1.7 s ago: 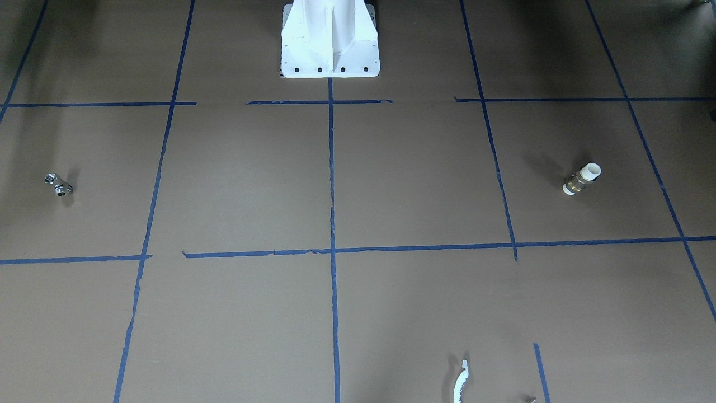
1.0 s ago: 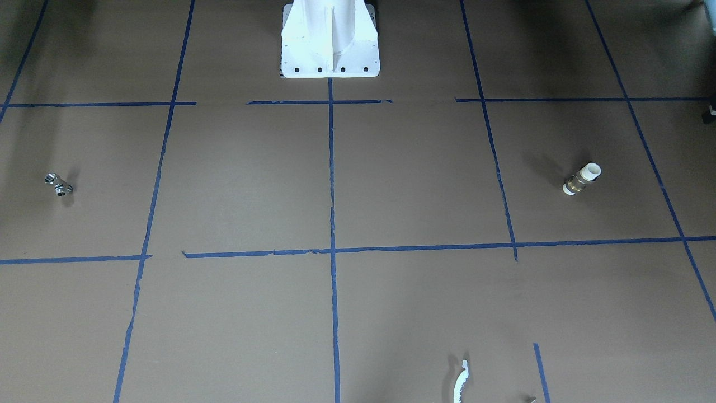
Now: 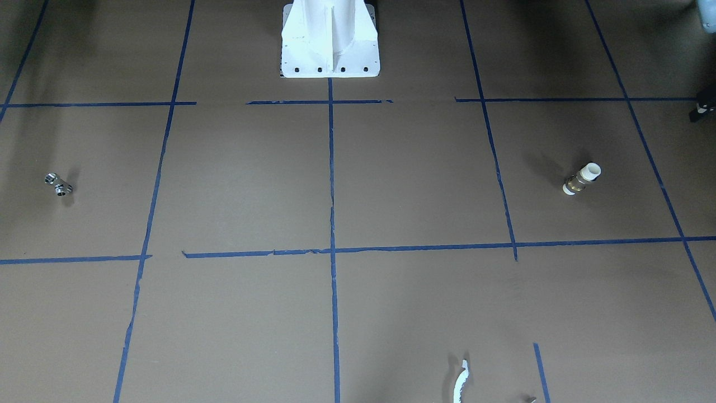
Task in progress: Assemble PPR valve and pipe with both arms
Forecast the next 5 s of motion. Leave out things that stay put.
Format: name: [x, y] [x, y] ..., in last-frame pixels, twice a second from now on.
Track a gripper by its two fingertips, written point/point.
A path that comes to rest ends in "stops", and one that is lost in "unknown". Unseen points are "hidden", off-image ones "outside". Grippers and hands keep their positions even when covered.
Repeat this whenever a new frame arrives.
white and brass PPR pipe fitting: [582, 179] [582, 179] [582, 179] [582, 179] [582, 179] [582, 179] [581, 179] [555, 176] [451, 168] [361, 163] [338, 170]
robot's left gripper: outside/[690, 120] [665, 145]/[624, 141] [626, 161]/[587, 156] [617, 167]/[577, 162] [610, 171]/[574, 166] [608, 173]/[574, 169] [604, 174]/[577, 171] [589, 169]/[573, 167] [488, 159]/[473, 157] [363, 154]/[347, 153] [332, 164]/[317, 165]

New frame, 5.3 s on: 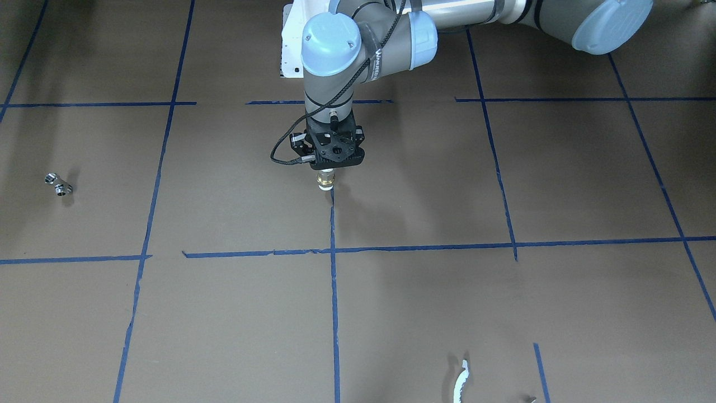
small chrome valve: [58, 184] [58, 184] [58, 184] [58, 184] [58, 184] [58, 184] [58, 184] [58, 184] [58, 184] [76, 181] [111, 175]
robot's left gripper: [334, 163]/[319, 165] [334, 161]/[319, 163] [338, 162]/[323, 165] [341, 162]/[319, 165] [343, 157]/[312, 161] [367, 136]/[332, 137] [386, 125]/[351, 125] [391, 126]/[356, 126] stops
robot's right gripper: outside outside outside outside outside outside [43, 146]/[2, 154] [72, 158]/[30, 165] [75, 169]/[33, 175] [72, 176]/[41, 180] [65, 177]/[53, 179]

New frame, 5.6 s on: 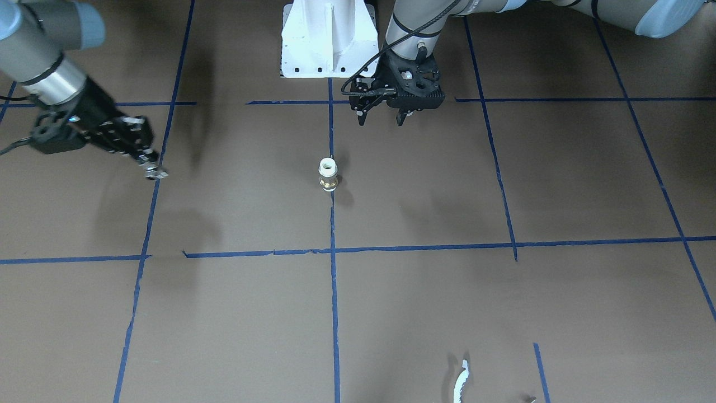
small chrome valve: [152, 168] [208, 163] [264, 158] [320, 153] [324, 155] [324, 157] stops
robot's left gripper: [396, 124]/[361, 124] [412, 118]/[377, 117] [419, 117]/[385, 117] [418, 116]/[384, 116] [418, 116]/[384, 116] [418, 116]/[384, 116] [418, 116]/[384, 116] [418, 117]/[384, 117] [420, 118]/[385, 118] [445, 124]/[409, 123] [527, 133]/[489, 129]
robot's right gripper: [152, 162]/[141, 163] [280, 134]/[270, 135] [324, 135]/[313, 134] [330, 146]/[319, 144] [333, 149]/[322, 148] [332, 153]/[321, 151] [331, 154]/[320, 152] [337, 152]/[316, 149] [339, 144]/[306, 140] [256, 130]/[217, 127] [115, 140]/[72, 140]

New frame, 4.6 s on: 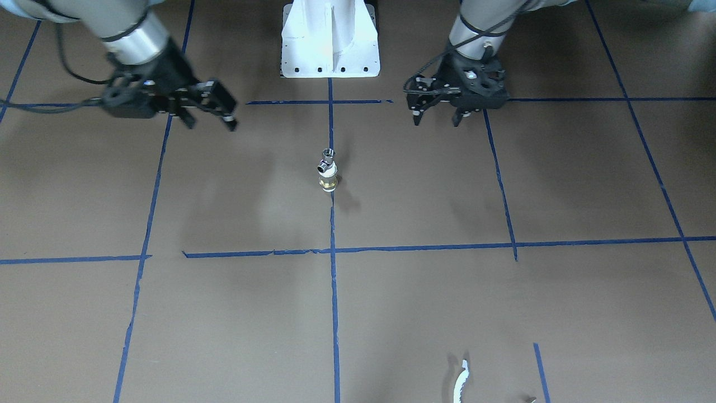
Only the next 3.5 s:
robot's left gripper: [454, 125]/[418, 124] [539, 134]/[500, 130] [622, 147]/[573, 138] outside/[670, 120] outside outside outside outside
robot's right gripper: [235, 130]/[197, 128] [94, 141]/[50, 141] outside outside outside outside stops

